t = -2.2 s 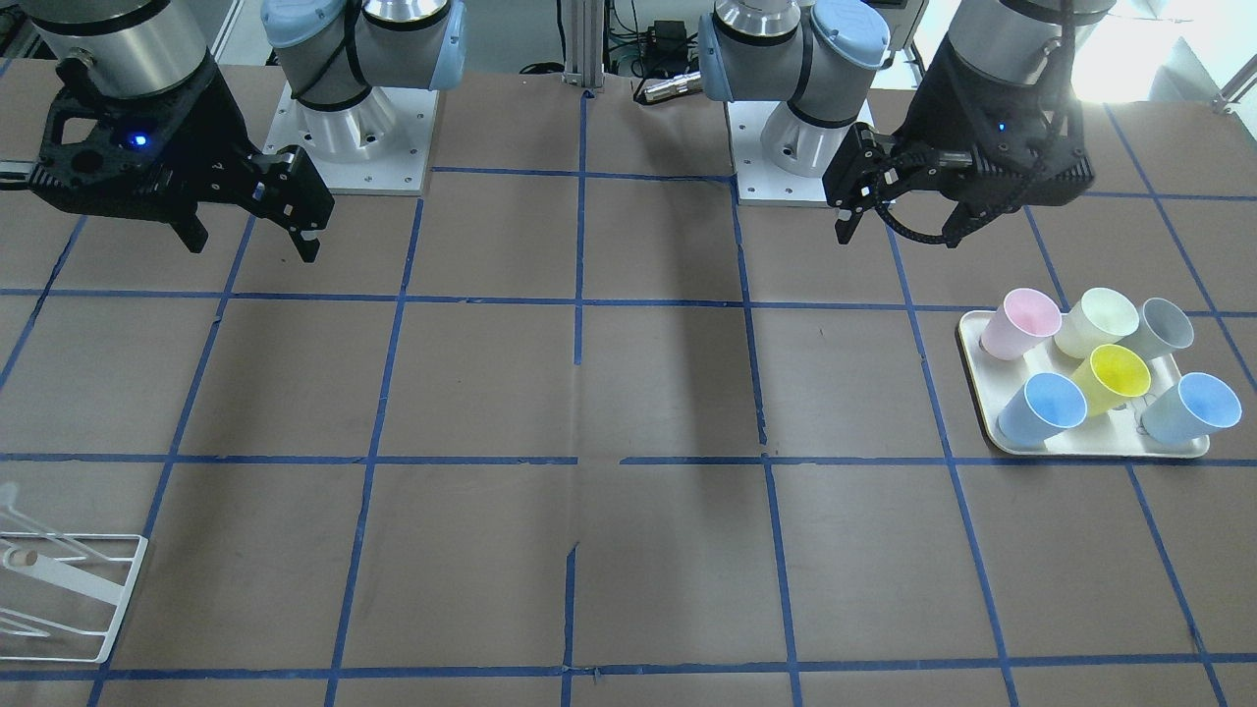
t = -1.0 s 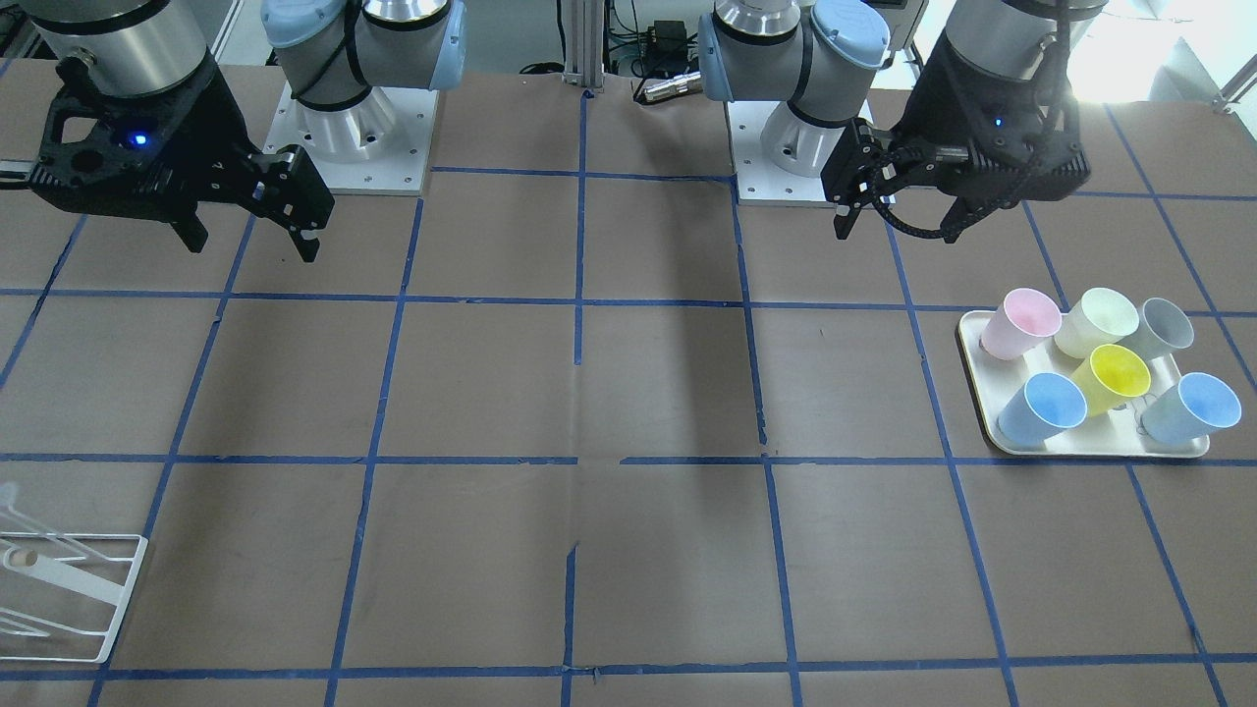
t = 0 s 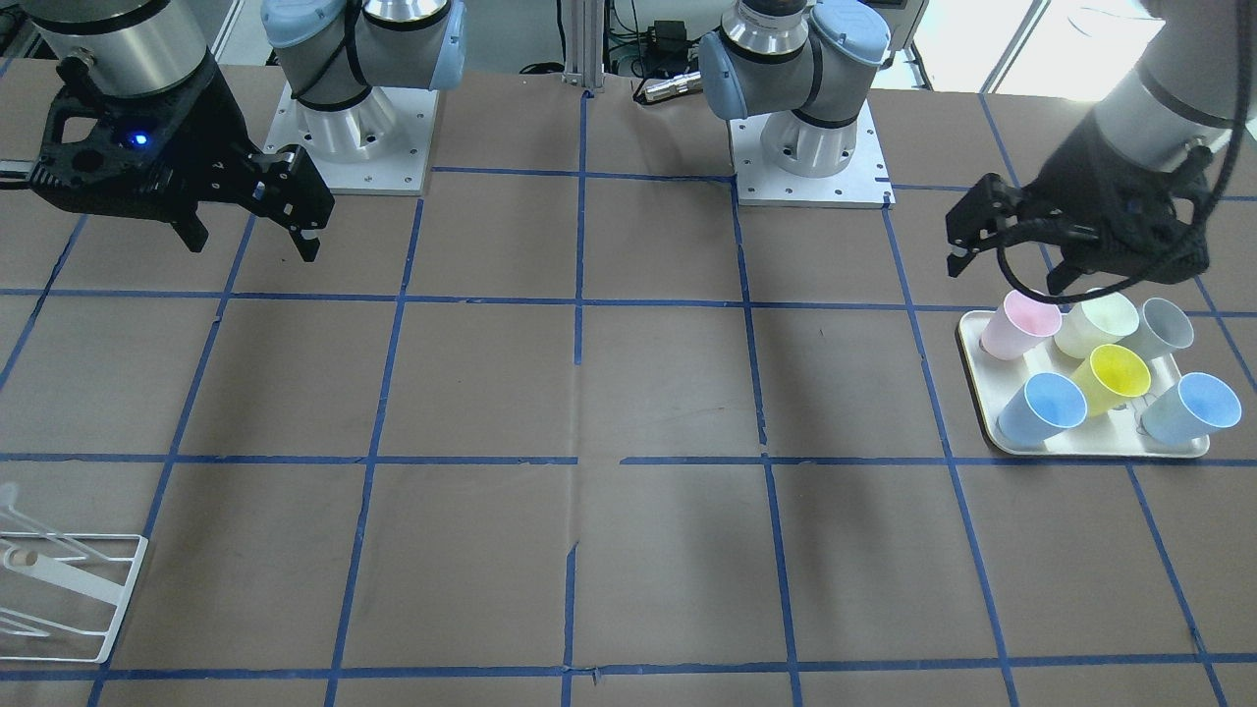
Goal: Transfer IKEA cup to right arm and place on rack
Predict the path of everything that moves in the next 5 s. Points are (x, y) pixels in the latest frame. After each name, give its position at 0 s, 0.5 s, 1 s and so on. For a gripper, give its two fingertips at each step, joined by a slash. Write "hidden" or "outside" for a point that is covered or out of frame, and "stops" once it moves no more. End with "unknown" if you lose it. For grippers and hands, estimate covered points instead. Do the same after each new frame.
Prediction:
yellow plastic cup: (1110, 379) (1110, 379) (1110, 379) (1110, 379) (1110, 379) (1110, 379) (1110, 379) (1111, 381) (1118, 375) (1089, 354) (1000, 314)
robot's left gripper: (1044, 287)/(952, 271) (1158, 350)/(1078, 321) (1223, 402)/(1149, 364) (1199, 423)/(1135, 382) (1179, 421)/(1119, 379) (1168, 419)/(1111, 378) (1155, 416)/(1117, 386) (1136, 404)/(1133, 402) (1150, 398)/(1149, 397) (1159, 373)/(1157, 372) (1026, 332)/(1025, 330)

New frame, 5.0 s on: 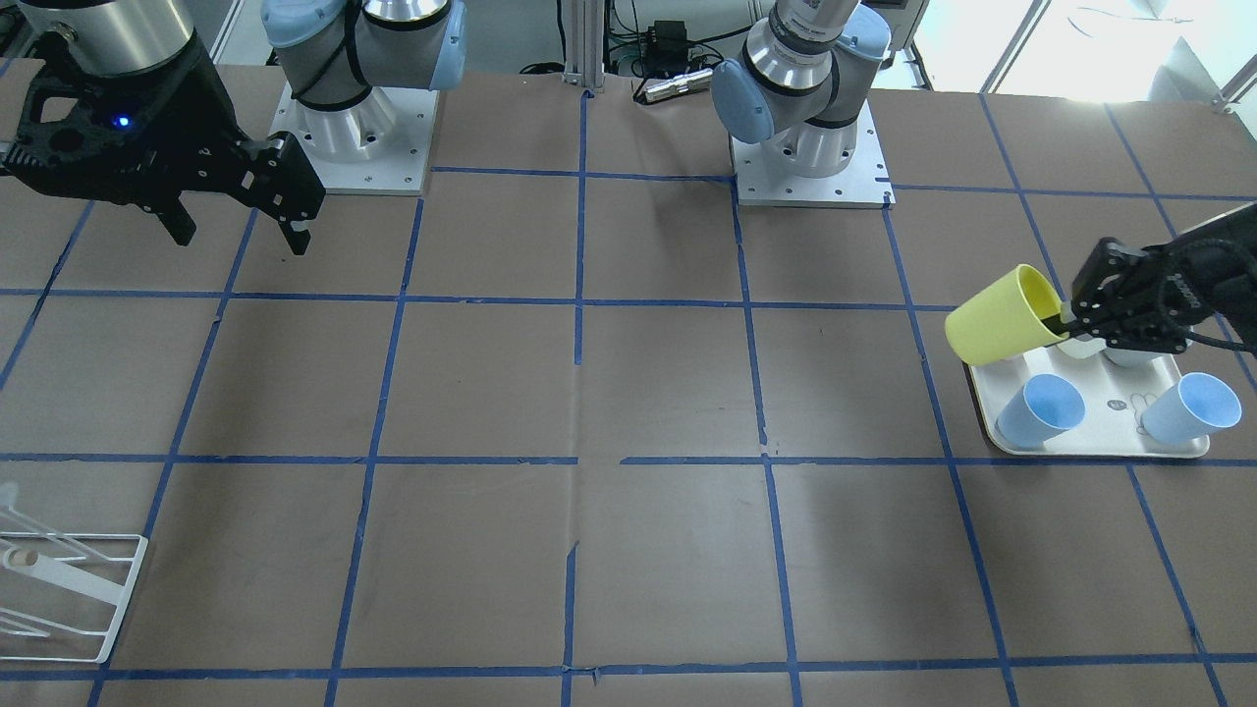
yellow plastic cup: (1004, 316) (835, 234) (667, 151) (565, 102) (521, 80) (495, 67) (488, 72) (476, 80) (464, 88) stops
robot's left gripper: (1030, 333)/(1029, 332) (839, 264)/(838, 262) (664, 179)/(664, 176) (564, 132)/(564, 129) (533, 121)/(533, 118) (507, 115)/(508, 111) (499, 121)/(499, 118) (484, 130)/(484, 127) stops
robot's right gripper: (296, 248)/(191, 239) (296, 245)/(191, 235) (305, 232)/(215, 228) (276, 184)/(231, 184) (292, 105)/(278, 100) (310, 61)/(318, 36) (281, 96)/(312, 38) (331, 95)/(357, 30) (361, 98)/(379, 37) (388, 98)/(400, 38) (415, 103)/(420, 44)

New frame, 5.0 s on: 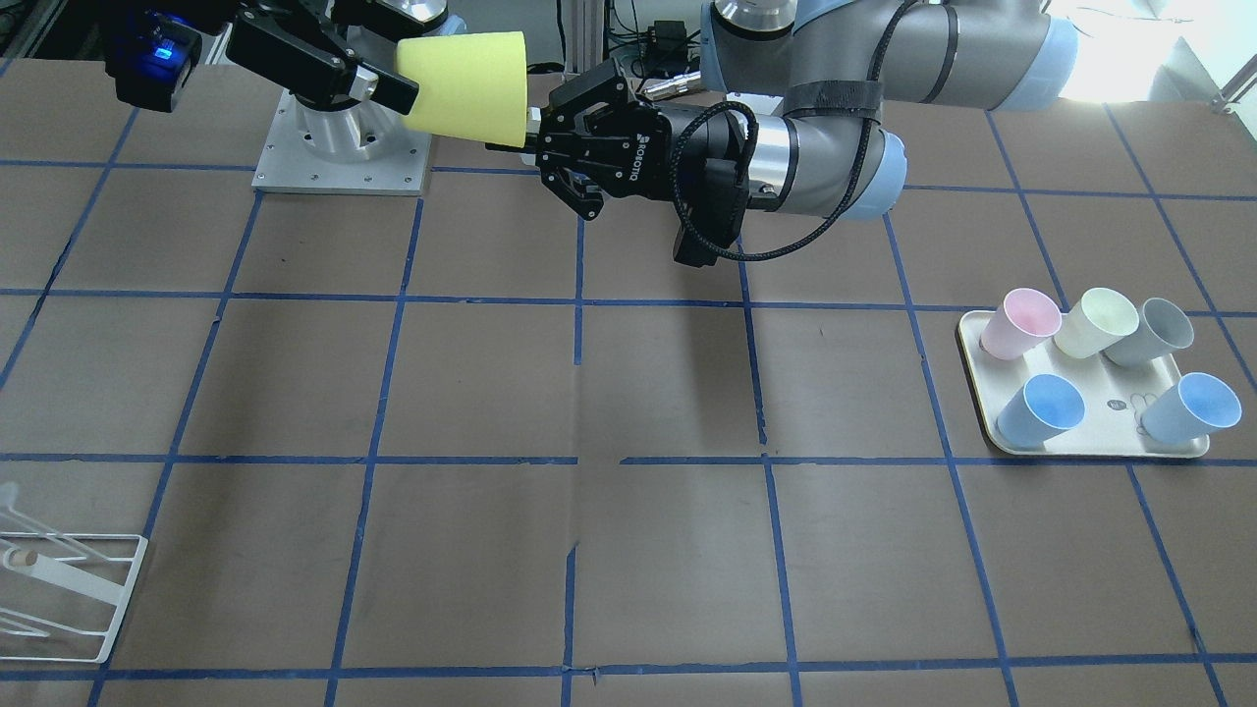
yellow plastic cup: (464, 88) (463, 87) (462, 85) (460, 86) (458, 90) (453, 96) (447, 103) (418, 124) (344, 170) (260, 199) (189, 243)
robot's left gripper: (481, 132)/(481, 129) (480, 132)/(480, 129) (480, 131)/(480, 128) (479, 130)/(479, 127) (479, 143)/(480, 116) (480, 138)/(483, 100) (487, 144)/(489, 98) (527, 188)/(530, 98) (621, 247)/(615, 156) (722, 314)/(676, 254) (829, 341)/(753, 306)
robot's right gripper: (414, 102)/(419, 44) (422, 108)/(425, 49) (424, 108)/(427, 53) (431, 106)/(433, 61) (428, 112)/(432, 68) (426, 114)/(431, 71) (419, 121)/(424, 80) (398, 137)/(403, 102) (330, 183)/(326, 157) (255, 193)/(213, 176) (182, 214)/(114, 198)

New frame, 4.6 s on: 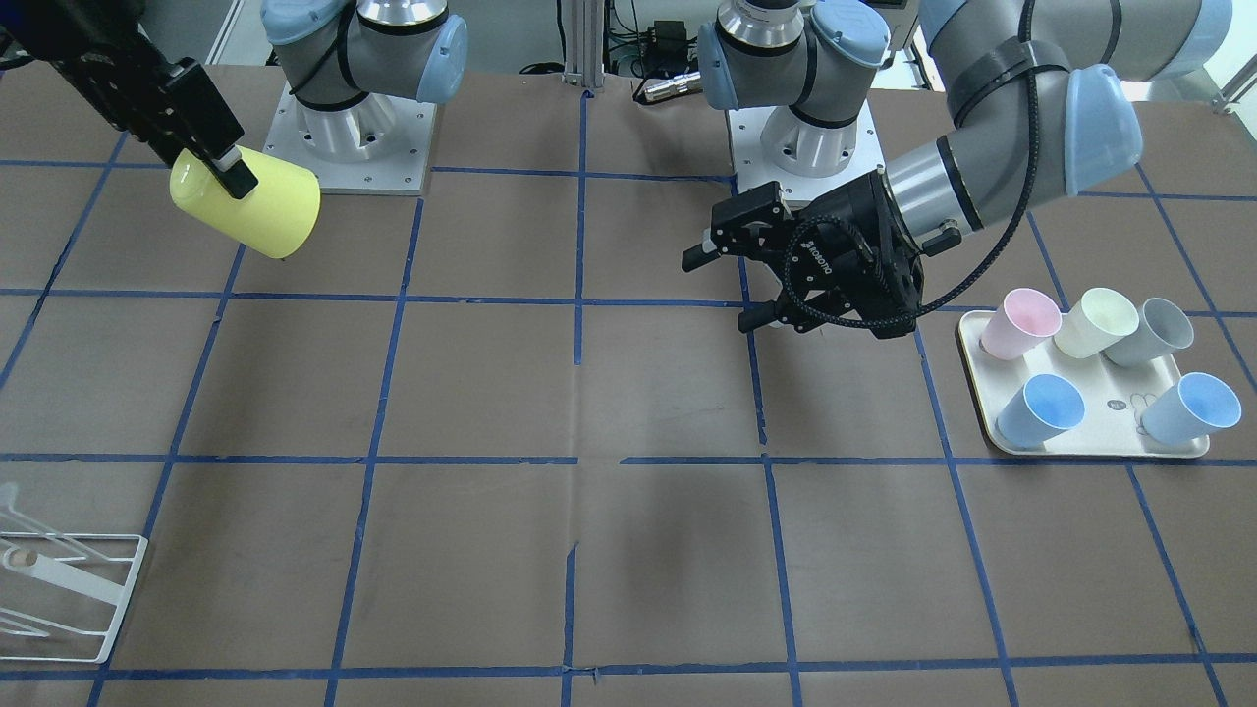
yellow plastic cup: (245, 200) (180, 250) (116, 300) (80, 364) (45, 428) (21, 476) (26, 485) (30, 495) (31, 502) stops
robot's left gripper: (736, 323)/(684, 268) (846, 339)/(767, 306) (932, 284)/(833, 267) (934, 269)/(836, 261) (941, 258)/(844, 255) (929, 260)/(835, 257) (919, 261)/(825, 256) (928, 262)/(833, 258) stops
robot's right gripper: (243, 193)/(196, 177) (172, 223)/(101, 207) (138, 295)/(62, 281) (107, 401)/(31, 391) (42, 438)/outside (3, 465)/outside (9, 479)/outside (23, 488)/outside (26, 484)/outside (17, 414)/outside (110, 300)/outside

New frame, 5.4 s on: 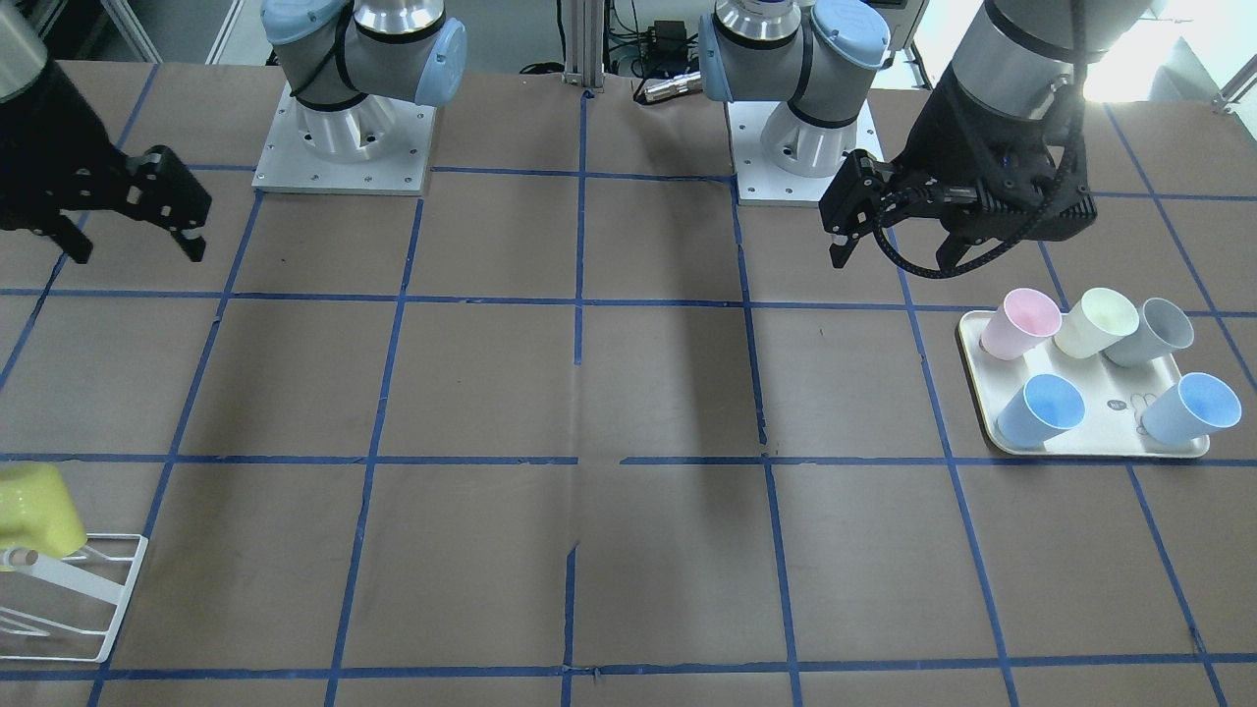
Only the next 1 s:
robot's right gripper: (227, 247)/(122, 247) (361, 207)/(259, 208) (361, 200)/(255, 200)

